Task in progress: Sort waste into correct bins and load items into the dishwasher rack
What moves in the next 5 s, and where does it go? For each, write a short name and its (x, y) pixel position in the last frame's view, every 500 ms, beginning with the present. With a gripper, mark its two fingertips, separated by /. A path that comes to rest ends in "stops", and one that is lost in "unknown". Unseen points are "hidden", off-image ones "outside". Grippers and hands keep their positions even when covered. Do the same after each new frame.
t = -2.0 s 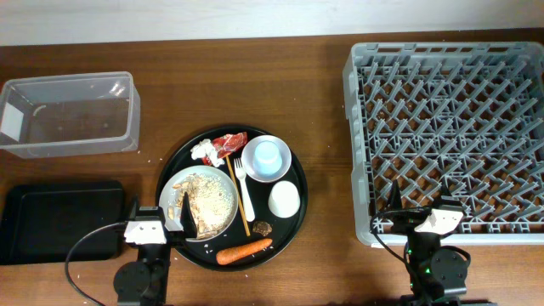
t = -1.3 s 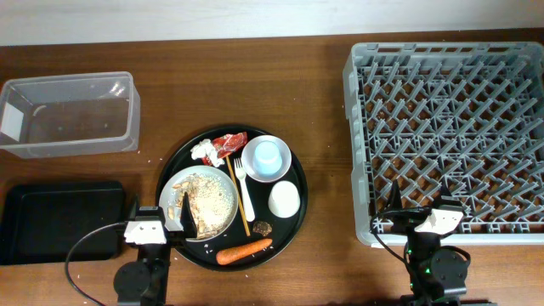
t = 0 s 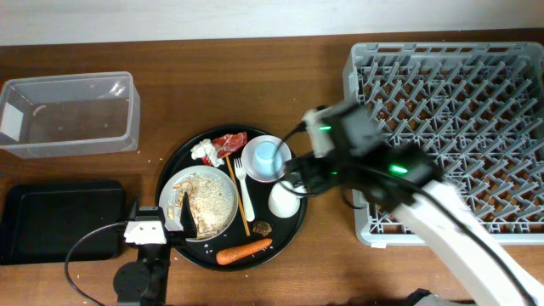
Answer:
white cup: (284, 199) (284, 199) (294, 192) (344, 156) (486, 135) (497, 158) (502, 167) stops
robot's right gripper: (286, 175)/(326, 157) (269, 197)/(306, 184) (274, 196)/(299, 188) (281, 176)/(309, 169) (499, 122)/(523, 143) (503, 139)/(532, 172) (273, 129)/(312, 120) (252, 154)/(288, 146) (252, 159)/(284, 151) (254, 146)/(279, 140) (255, 157)/(285, 150)

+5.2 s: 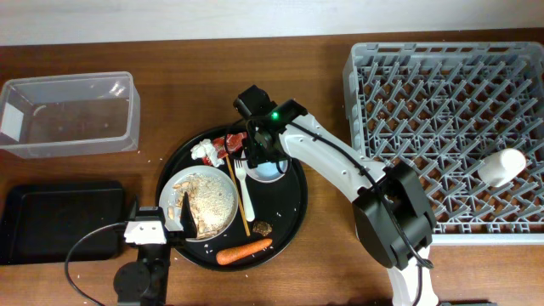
light blue cup: (267, 162) (352, 152) (437, 142) (474, 148) (454, 167) stops
pink bowl: (266, 159) (266, 159) (266, 159) (266, 159) (266, 159) (266, 159) (266, 159) (268, 160) (339, 130) (449, 76) (456, 70)
robot's right gripper: (255, 158)/(284, 151) (259, 159)/(282, 153) (416, 83)/(446, 92) (467, 136)/(492, 154) (445, 130)/(476, 152) (293, 142)/(316, 136) (243, 183)/(260, 172) (255, 180)/(261, 176) (265, 136)/(265, 136) (448, 66)/(448, 66) (463, 65)/(464, 65)

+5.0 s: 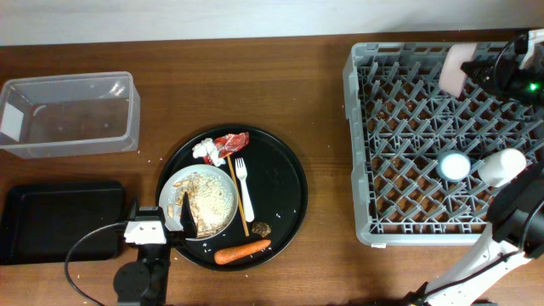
pink bowl: (456, 70) (469, 85) (476, 104) stops
robot's left gripper: (135, 196)/(182, 194) (135, 196)/(182, 194) (135, 196)/(182, 194) (135, 196)/(182, 194) (135, 196)/(182, 194) (135, 196)/(182, 194) (135, 196)/(182, 194) (205, 201)/(238, 231) (191, 196)/(229, 215) (217, 195)/(258, 198) (214, 194)/(243, 195)
robot's right gripper: (463, 65)/(464, 65) (477, 79)/(478, 81) (533, 39)/outside (319, 102)/(355, 102) (252, 162)/(283, 156) (269, 138)/(307, 133) (291, 120)/(327, 126) stops

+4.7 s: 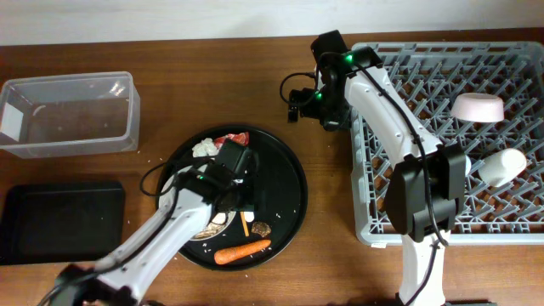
grey plate: (198, 203) (198, 203) (198, 202) (197, 202) (197, 200) (198, 193) (188, 186) (136, 185) (81, 195) (66, 194) (55, 189)
rice and food scraps: (201, 205) (201, 205) (201, 204) (200, 203) (200, 201) (200, 193) (189, 185) (137, 186) (83, 206) (69, 227) (68, 229)
robot's left gripper: (222, 193)/(262, 194) (216, 193)/(241, 195) (221, 194)/(239, 196) (229, 196)/(242, 199) (233, 197)/(237, 198) (234, 194)/(234, 194) (238, 191)/(238, 191) (176, 166)/(176, 166) (101, 160)/(101, 160) (68, 163)/(68, 163) (39, 163)/(39, 163)

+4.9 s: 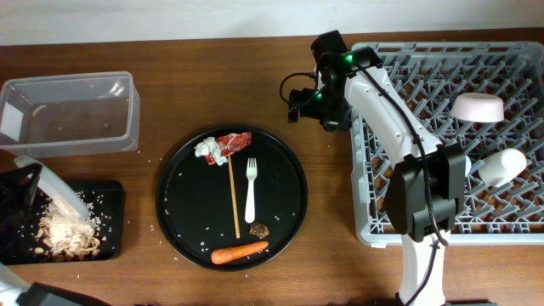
grey plate: (53, 189) (63, 192) (72, 194) (73, 190) (126, 197) (177, 190) (186, 186) (193, 192) stops
wooden chopstick: (234, 196) (234, 196) (234, 196) (234, 196) (234, 196) (234, 196) (234, 196) (241, 194) (246, 192) stops
robot's left gripper: (38, 166)/(38, 166) (37, 168)/(37, 168) (45, 174)/(45, 174) (48, 173)/(48, 173) (149, 166)/(149, 166) (217, 171)/(217, 171) (221, 173)/(223, 172) (226, 186)/(230, 186) (245, 207)/(268, 209) (250, 226)/(273, 225) (257, 230)/(280, 232)

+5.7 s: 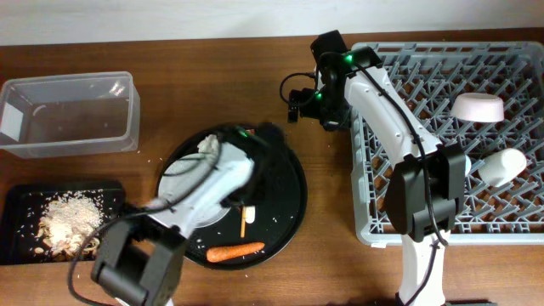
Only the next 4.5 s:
robot's left gripper: (232, 206)/(245, 206) (73, 202)/(83, 190) (45, 227)/(54, 209) (133, 185)/(147, 170) (217, 196)/(236, 193) (229, 227)/(252, 229) (191, 235)/(236, 234) (201, 241)/(243, 247) (214, 240)/(251, 258) (219, 243)/(250, 258)

